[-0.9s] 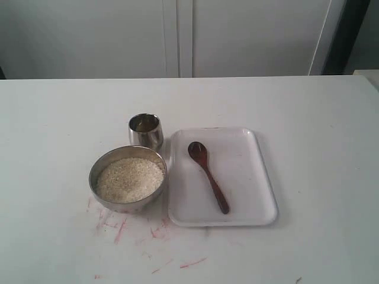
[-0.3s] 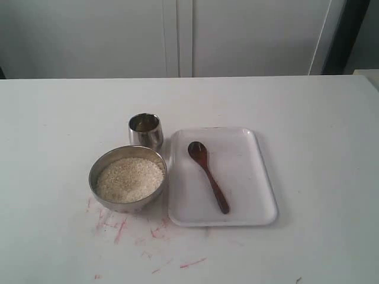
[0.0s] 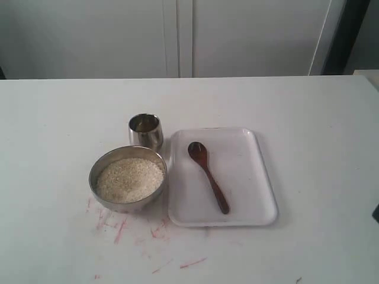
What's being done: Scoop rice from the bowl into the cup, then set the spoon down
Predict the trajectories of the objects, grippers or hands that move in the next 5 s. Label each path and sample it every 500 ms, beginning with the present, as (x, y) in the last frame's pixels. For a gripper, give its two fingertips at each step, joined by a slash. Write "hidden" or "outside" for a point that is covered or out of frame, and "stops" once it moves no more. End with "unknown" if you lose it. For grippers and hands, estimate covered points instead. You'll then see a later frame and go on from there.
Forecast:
robot's right gripper: outside (365, 209)/(365, 209) (348, 233)/(348, 233) (348, 233)/(348, 233) (374, 209)/(374, 209) outside stops

